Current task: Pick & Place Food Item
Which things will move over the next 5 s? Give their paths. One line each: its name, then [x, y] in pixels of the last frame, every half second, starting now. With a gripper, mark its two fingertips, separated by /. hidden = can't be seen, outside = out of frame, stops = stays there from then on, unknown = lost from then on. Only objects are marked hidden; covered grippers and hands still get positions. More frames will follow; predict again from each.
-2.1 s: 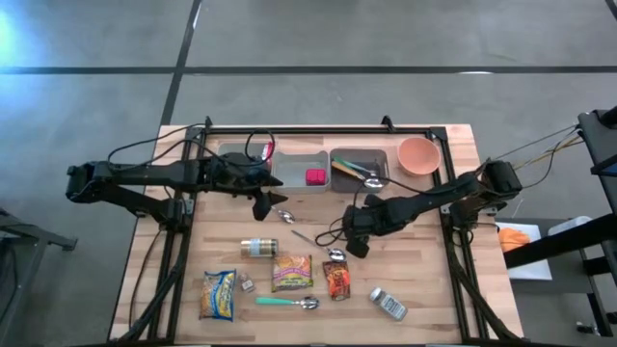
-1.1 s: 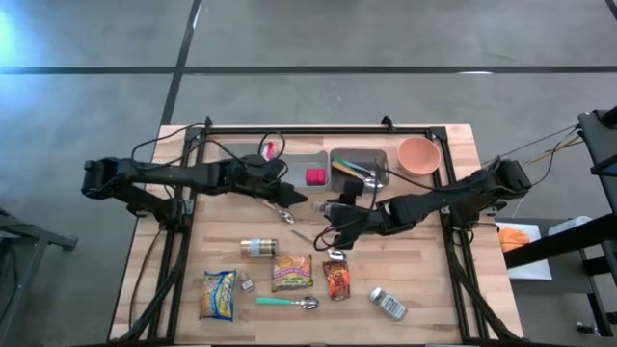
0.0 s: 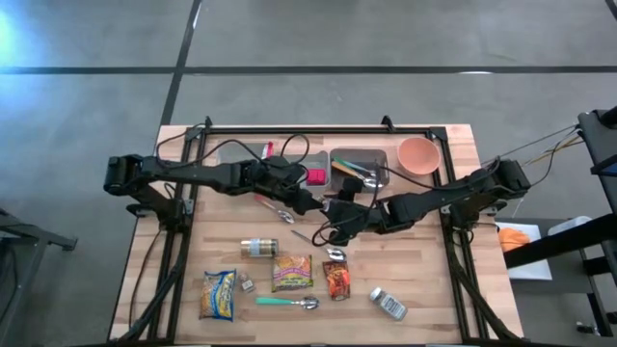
small clear spice jar: [323, 204] [319, 201] [306, 182] [274, 170] [269, 167] hidden hidden hidden hidden hidden hidden
robot's left gripper: [316, 203]/[322, 208] [316, 204]/[320, 208] [299, 182]/[303, 185] [279, 154]/[285, 161] [281, 157]/[286, 165] [289, 152]/[294, 161] [287, 160]/[290, 169] [279, 172]/[281, 181] [279, 179]/[280, 188] [279, 181]/[280, 189] [279, 177]/[281, 193]
robot's right gripper: [321, 208]/[324, 198] [319, 214]/[323, 198] [326, 213]/[334, 191] [337, 222]/[346, 202] [344, 221]/[352, 201] [346, 221]/[353, 201] [346, 223]/[354, 203] stops

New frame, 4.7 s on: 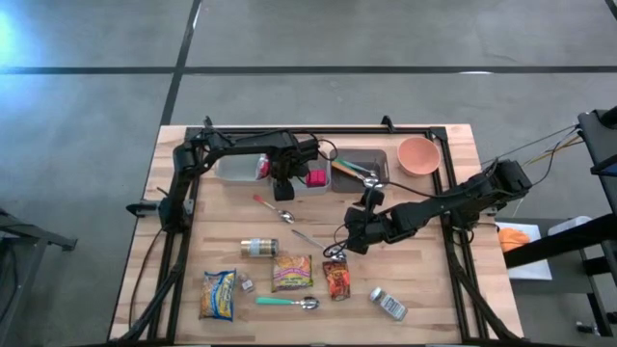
robot's left gripper: [279, 179]/[281, 191] [279, 177]/[281, 193] [281, 169]/[283, 186] [274, 165]/[275, 184] [268, 196]/[266, 217] [255, 218]/[256, 239] [228, 237]/[234, 255] [220, 248]/[234, 261] [215, 265]/[235, 270] [219, 270]/[240, 274] [218, 269]/[236, 274]

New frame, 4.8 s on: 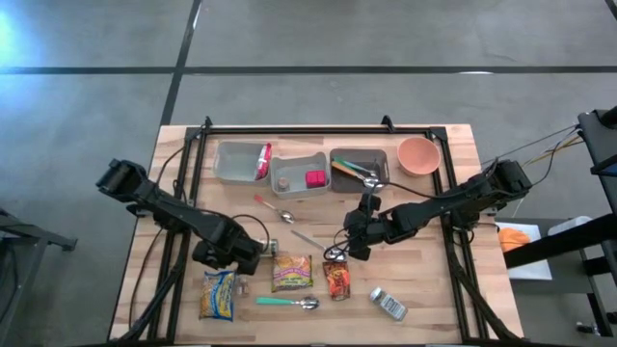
blue snack bag: [218, 295] [216, 296] [215, 297] [215, 293] [216, 282] [217, 270] [220, 256] [225, 238] [230, 219] [230, 195] [229, 170]
robot's left gripper: [217, 269]/[237, 274] [222, 271]/[231, 274] [223, 275]/[231, 278] [226, 277]/[226, 277] [219, 261]/[219, 261] [212, 246]/[212, 246] [219, 238]/[219, 238] [223, 228]/[223, 228] [228, 207]/[228, 207] [227, 181]/[227, 181] [222, 156]/[222, 156]

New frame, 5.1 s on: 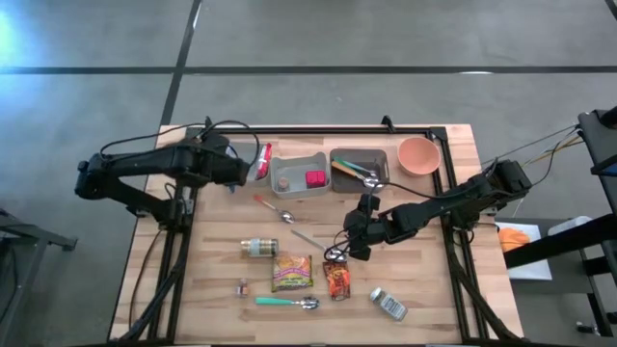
blue snack bag: [229, 166] [232, 150] [236, 150] [243, 155] [252, 161] stops
robot's left gripper: [223, 152]/[223, 152] [228, 138]/[228, 138] [230, 134]/[230, 134] [241, 145]/[241, 145] [248, 154]/[248, 154] [252, 159]/[252, 159] [254, 152]/[254, 152] [253, 150]/[253, 150] [260, 164]/[260, 164] stops

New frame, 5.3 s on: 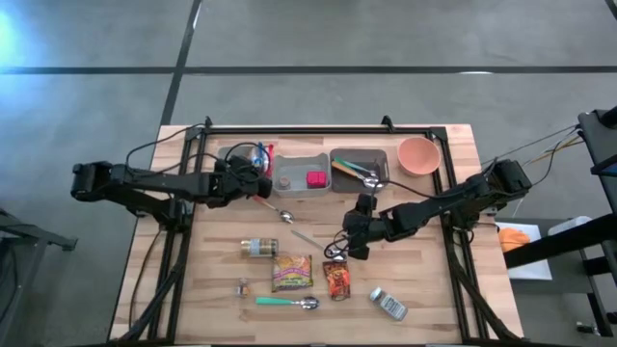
robot's left gripper: [255, 167]/[259, 168] [254, 170]/[264, 175] [265, 199]/[271, 207] [268, 236]/[268, 250] [267, 245]/[272, 255] [268, 241]/[270, 254] [265, 257]/[265, 271] [265, 256]/[266, 270] stops
robot's right gripper: [343, 235]/[347, 215] [342, 235]/[346, 215] [342, 235]/[346, 215] [342, 235]/[346, 215] [329, 239]/[336, 220] [327, 259]/[333, 240] [325, 269]/[326, 247] [323, 256]/[330, 235] [322, 249]/[328, 229] [321, 252]/[326, 232] [322, 248]/[325, 238]

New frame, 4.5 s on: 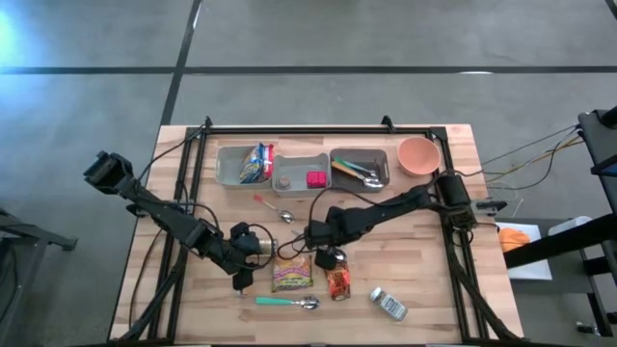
gray-handled spoon: [321, 246] [321, 246] [328, 228] [334, 210] [350, 185] [365, 169] [364, 169] [362, 173] stops
robot's left gripper: [261, 254]/[263, 268] [261, 254]/[263, 268] [267, 252]/[268, 266] [271, 237]/[274, 251] [273, 200]/[278, 211] stops
robot's right gripper: [321, 252]/[326, 232] [322, 248]/[325, 238] [326, 240]/[326, 239] [337, 220]/[337, 220] [354, 189]/[354, 189] [365, 167]/[365, 167] [366, 168]/[366, 168] [362, 172]/[362, 172] [361, 173]/[361, 173] stops

